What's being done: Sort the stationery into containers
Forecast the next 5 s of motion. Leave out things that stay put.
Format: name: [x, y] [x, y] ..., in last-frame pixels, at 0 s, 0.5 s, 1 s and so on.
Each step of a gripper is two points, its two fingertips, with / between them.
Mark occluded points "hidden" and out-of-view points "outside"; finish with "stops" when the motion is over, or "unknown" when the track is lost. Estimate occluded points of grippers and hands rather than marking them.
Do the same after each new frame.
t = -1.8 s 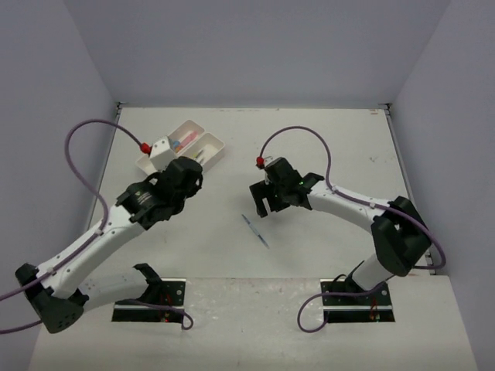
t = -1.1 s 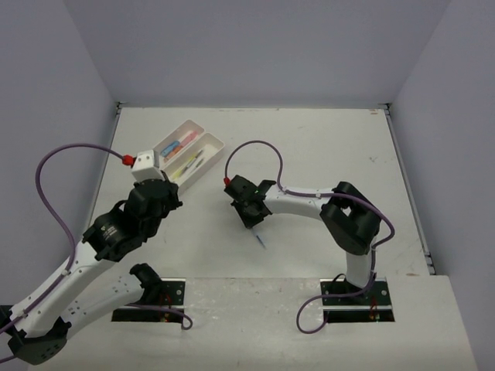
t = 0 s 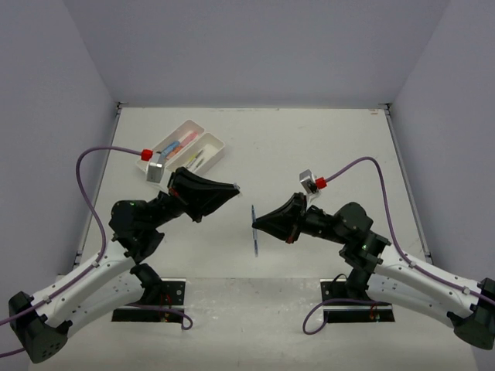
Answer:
blue pen: [254, 230] [254, 228] [255, 226] [256, 224] [255, 220] [251, 209] [247, 209] [245, 209] [245, 207] [243, 207] [240, 207]
clear pen cap: [237, 189] [245, 191] [250, 192] [252, 193] [252, 194] [248, 187] [242, 186] stops
robot's left gripper: [237, 187]/[237, 187] [249, 188]/[249, 188] [250, 190]/[250, 190] [251, 191]/[251, 191] [252, 192]/[252, 192] [249, 188]/[249, 191] [247, 188]/[248, 189] [249, 189]/[250, 191] [247, 188]/[248, 192] stops
robot's right gripper: [253, 222]/[253, 222] [251, 219]/[251, 218] [253, 219]/[253, 218] [254, 217]/[254, 216] [254, 214]/[255, 214] [250, 203]/[250, 202] [242, 205]/[242, 204] [244, 204]/[244, 204] [243, 201]/[244, 200] [240, 202]/[241, 197] [227, 212]/[227, 210]

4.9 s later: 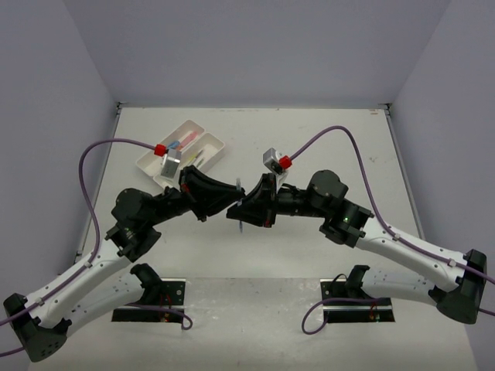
blue pen: [240, 207] [242, 206] [240, 209] [235, 204] [232, 200] [233, 201] hidden hidden hidden [193, 166] [193, 166]
clear pen cap: [238, 185] [241, 184] [237, 187] [230, 183] [225, 181] [227, 182] hidden hidden hidden [201, 155] [201, 155]
robot's left gripper: [244, 190]/[244, 191] [242, 185]/[244, 195] [242, 178]/[244, 185] [244, 182]/[244, 183] [229, 171]/[229, 172] [233, 169]/[234, 169] [223, 119]/[224, 120] [201, 126]/[202, 126] [190, 133]/[210, 144] [132, 131]/[167, 121] [126, 192]/[157, 183]
robot's right gripper: [227, 213]/[227, 210] [229, 212]/[229, 210] [228, 215]/[228, 213] [229, 214]/[229, 212] [219, 198]/[220, 197] [222, 209]/[227, 188] [269, 196]/[289, 181] [290, 196]/[313, 183] [289, 197]/[312, 184] [317, 168]/[348, 166] [332, 187]/[362, 189]

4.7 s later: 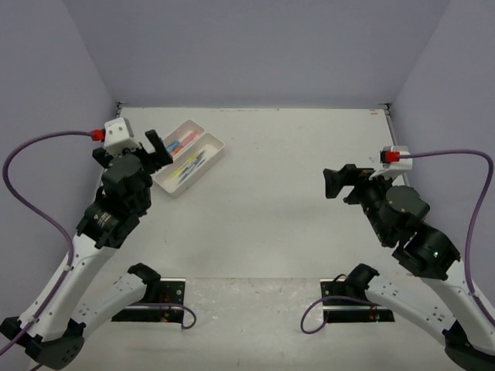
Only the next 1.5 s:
robot's left gripper: [127, 149]/[160, 138] [127, 191]/[158, 183] [134, 195]/[165, 187] [134, 193]/[164, 186]
robot's right gripper: [326, 169]/[358, 168] [330, 189]/[361, 190] [325, 188]/[356, 190] [324, 187]/[355, 189]

